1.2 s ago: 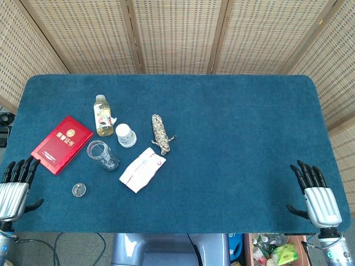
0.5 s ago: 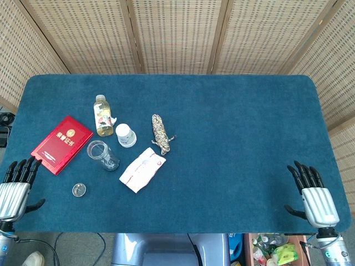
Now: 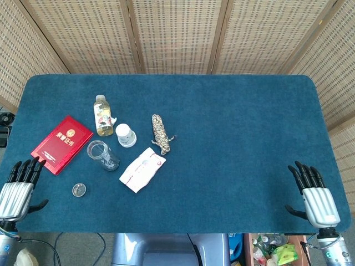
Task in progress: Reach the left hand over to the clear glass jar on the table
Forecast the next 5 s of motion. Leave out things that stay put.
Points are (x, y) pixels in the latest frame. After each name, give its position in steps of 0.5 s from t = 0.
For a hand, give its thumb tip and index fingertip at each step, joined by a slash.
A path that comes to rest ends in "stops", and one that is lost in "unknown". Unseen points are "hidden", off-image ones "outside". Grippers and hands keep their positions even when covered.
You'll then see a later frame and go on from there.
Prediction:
left hand: (48, 201)/(45, 161) (52, 201)/(55, 167) (55, 194)/(60, 176) (65, 192)/(69, 181) (69, 192)/(72, 184) (71, 192)/(74, 185) (73, 191)/(76, 186) (75, 190)/(77, 186) stops

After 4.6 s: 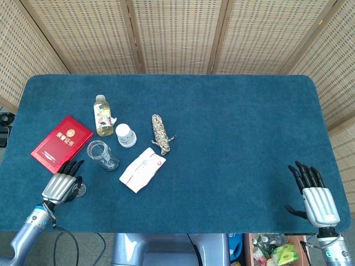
small round metal tea strainer: (79, 190) (79, 189) (79, 185) (80, 178) (83, 168) (87, 157) (90, 150) (93, 149) (95, 149) stops
left hand: (78, 190)/(79, 187) (78, 188)/(79, 186) (77, 185)/(78, 182) (77, 177)/(78, 175) (81, 167)/(82, 164) (85, 156)/(86, 153) (88, 149)/(89, 146) (92, 147)/(93, 144) (94, 147)/(95, 144) (93, 147)/(95, 144) (90, 146)/(95, 136)

